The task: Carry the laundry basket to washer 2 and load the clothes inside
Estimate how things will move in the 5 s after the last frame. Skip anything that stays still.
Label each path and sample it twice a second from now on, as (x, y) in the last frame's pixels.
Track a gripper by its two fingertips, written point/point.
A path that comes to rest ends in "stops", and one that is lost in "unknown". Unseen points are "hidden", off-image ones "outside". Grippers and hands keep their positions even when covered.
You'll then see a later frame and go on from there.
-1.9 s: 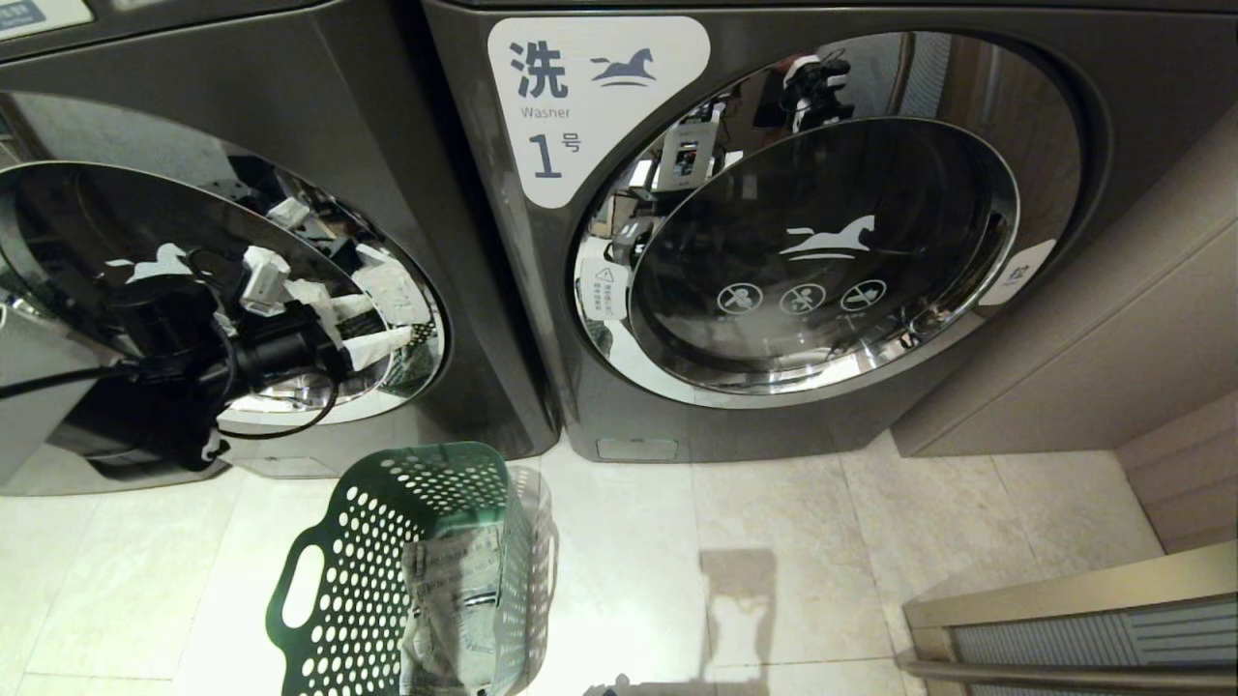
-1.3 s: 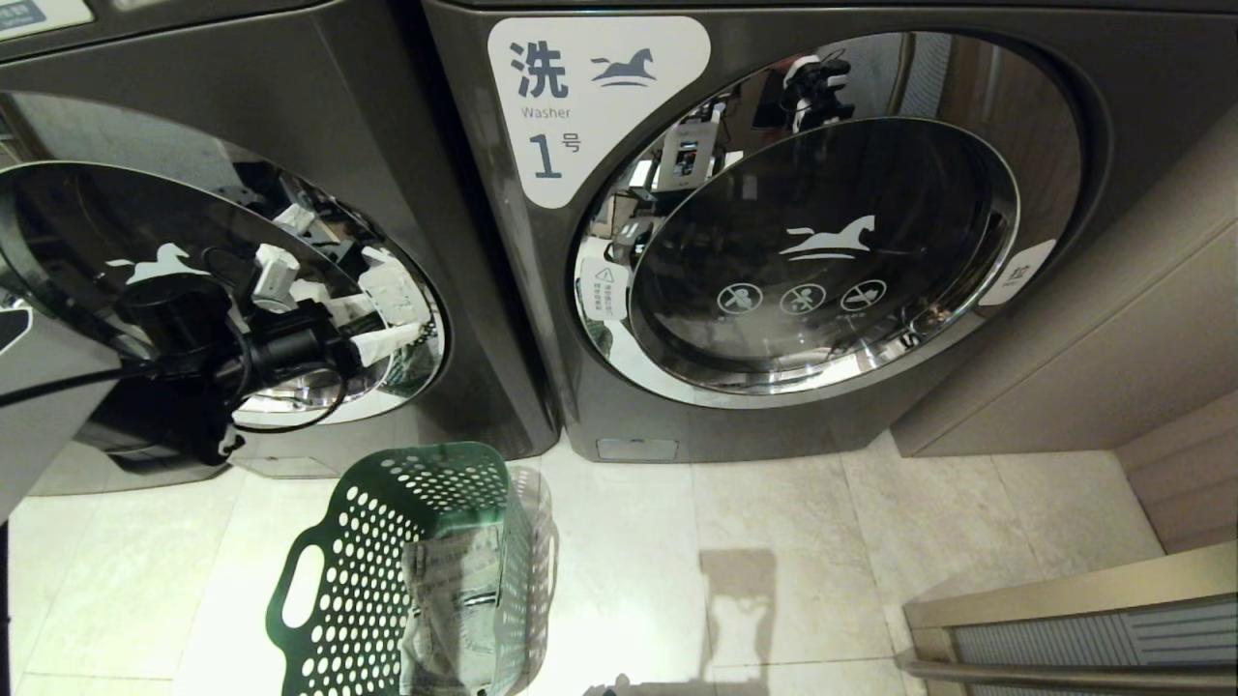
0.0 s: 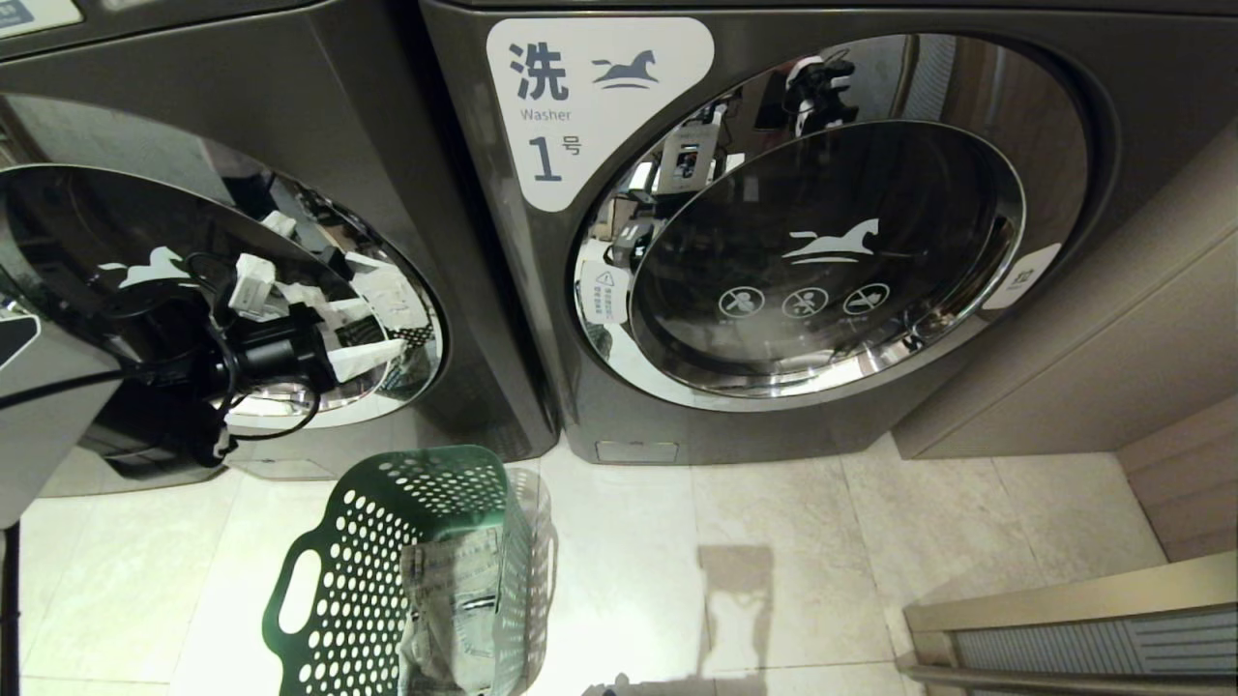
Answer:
round glass washer door: (205, 267) (200, 272) (195, 276) (195, 276) (193, 278) (178, 300) (139, 377) (101, 454) (78, 488) stops
robot's left gripper: (404, 322)/(412, 367) (402, 326)/(408, 373) (389, 331)/(393, 379) (365, 336)/(373, 380) (309, 335)/(322, 376) (63, 270)/(94, 314) outside outside outside outside outside

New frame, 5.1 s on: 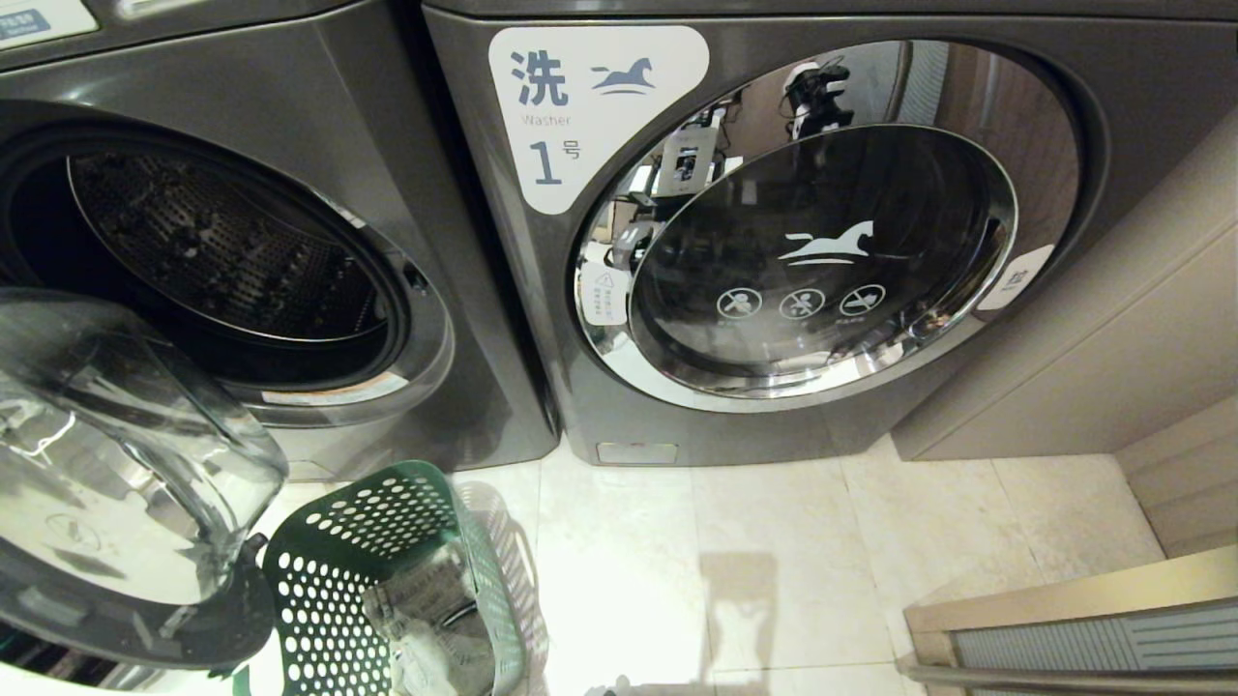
round glass washer door: (81, 485) (81, 485) (81, 485) (81, 485) (81, 485) (60, 507) (38, 521) (13, 536) stops
green perforated laundry basket: (387, 599) (387, 599) (387, 599) (387, 599) (387, 599) (377, 602) (367, 603) stops
light grey denim garment: (439, 623) (439, 623) (439, 623) (439, 623) (439, 623) (431, 623) (420, 624) (410, 624) stops

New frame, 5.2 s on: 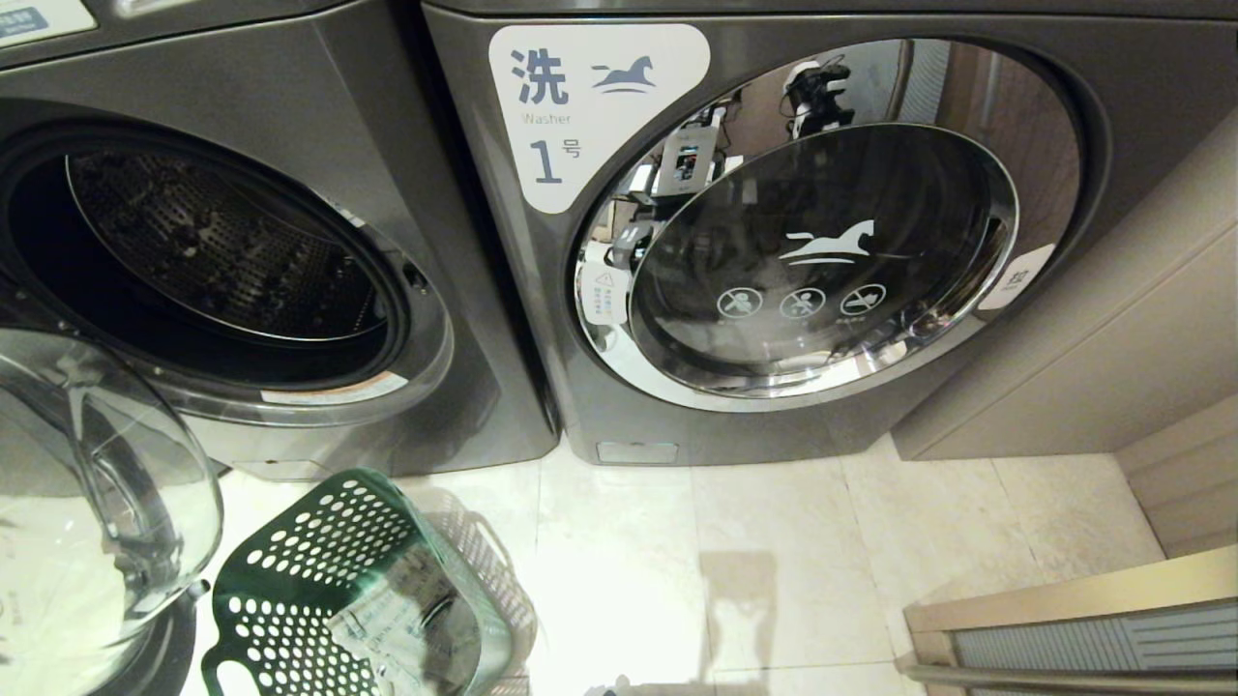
round glass washer door: (13, 536) (11, 536) (0, 540) (0, 541) (0, 541) (0, 536) (0, 532) (0, 526) (0, 520) stops

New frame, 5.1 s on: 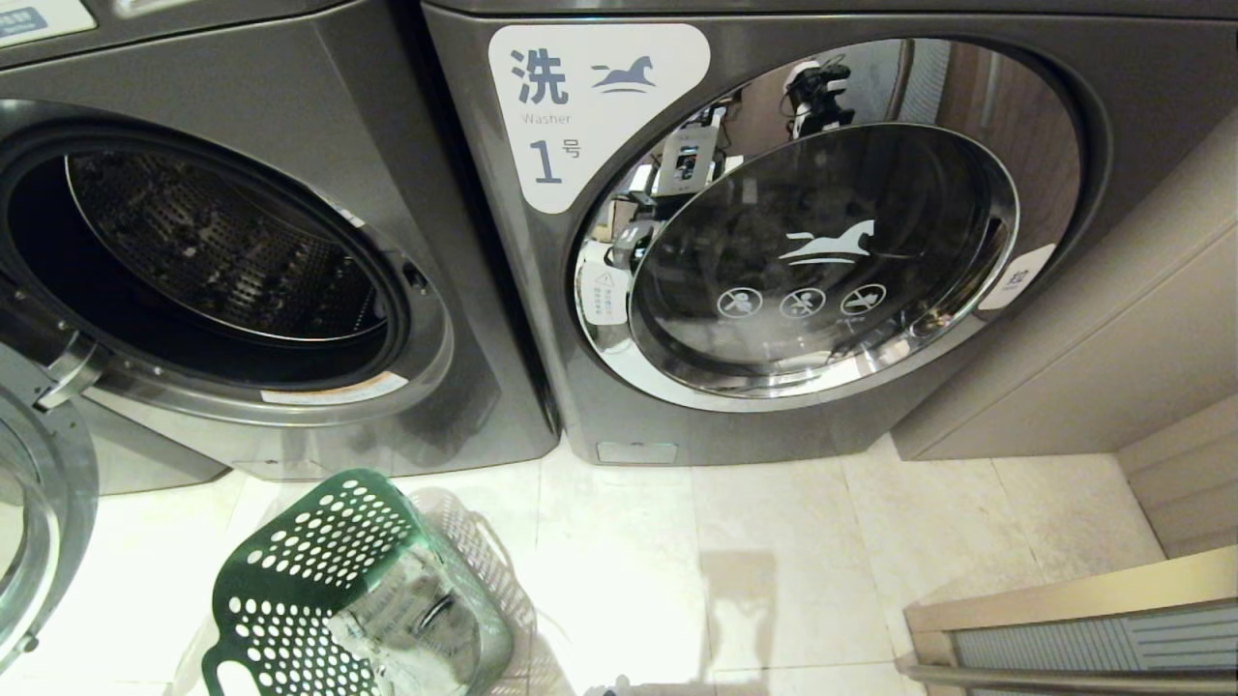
round glass washer door: (0, 510) (0, 506) (0, 499) (0, 487) (0, 475) (0, 460) (0, 454) (0, 428) (0, 387) (1, 367) (7, 366)
green perforated laundry basket: (358, 603) (358, 603) (358, 603) (358, 603) (358, 603) (358, 603) (358, 603) (366, 587) (378, 561) (385, 544) (400, 545)
light grey denim garment: (410, 624) (410, 624) (410, 624) (410, 624) (410, 624) (410, 624) (410, 624) (416, 605) (426, 575) (433, 557) (448, 559)

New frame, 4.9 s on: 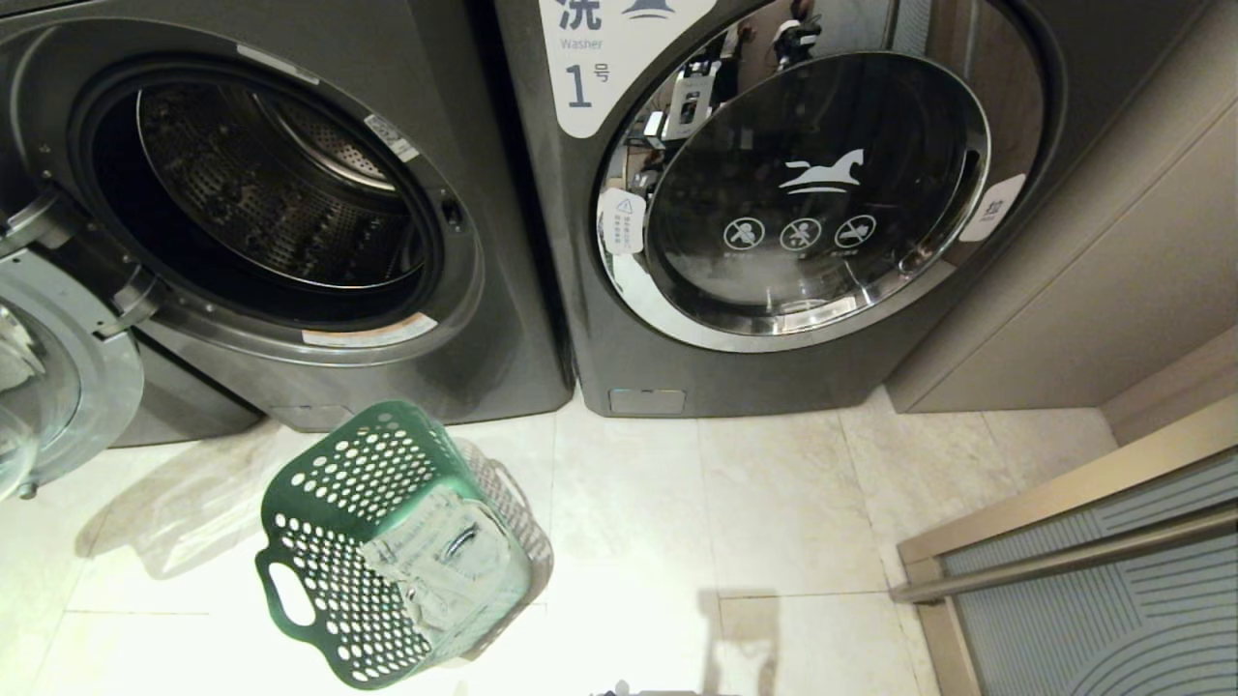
round glass washer door: (4, 367) (31, 358) (71, 354) (94, 353) (99, 356) (99, 356) (99, 356) (99, 356) (99, 356) (218, 239) (428, 179)
green perforated laundry basket: (393, 545) (451, 545) (519, 545) (565, 546) (571, 549) (571, 549) (571, 549) (571, 549) (571, 549) (681, 542) (799, 561)
light grey denim garment: (441, 559) (494, 561) (550, 563) (588, 567) (592, 568) (592, 568) (592, 568) (592, 568) (592, 568) (672, 565) (760, 586)

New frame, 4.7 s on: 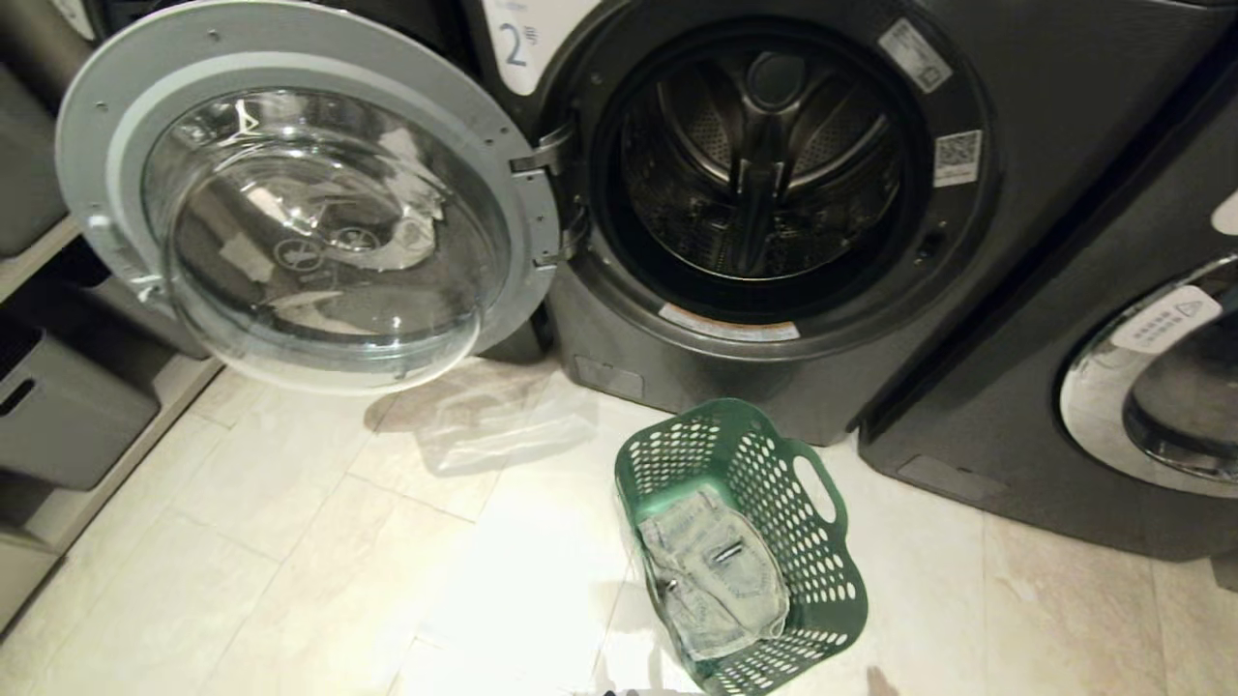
round glass washer door: (313, 195) (515, 166) (516, 168) (508, 136) (486, 92) (459, 44) (445, 12) stops
green perforated laundry basket: (741, 547) (844, 572) (845, 574) (850, 566) (861, 554) (875, 541) (886, 536) stops
light grey denim garment: (714, 570) (795, 598) (797, 599) (799, 588) (803, 564) (809, 536) (812, 524) stops
robot's right gripper: outside outside outside outside outside outside outside outside outside (1154, 486)/(1158, 486) (1003, 554)/(1007, 555)

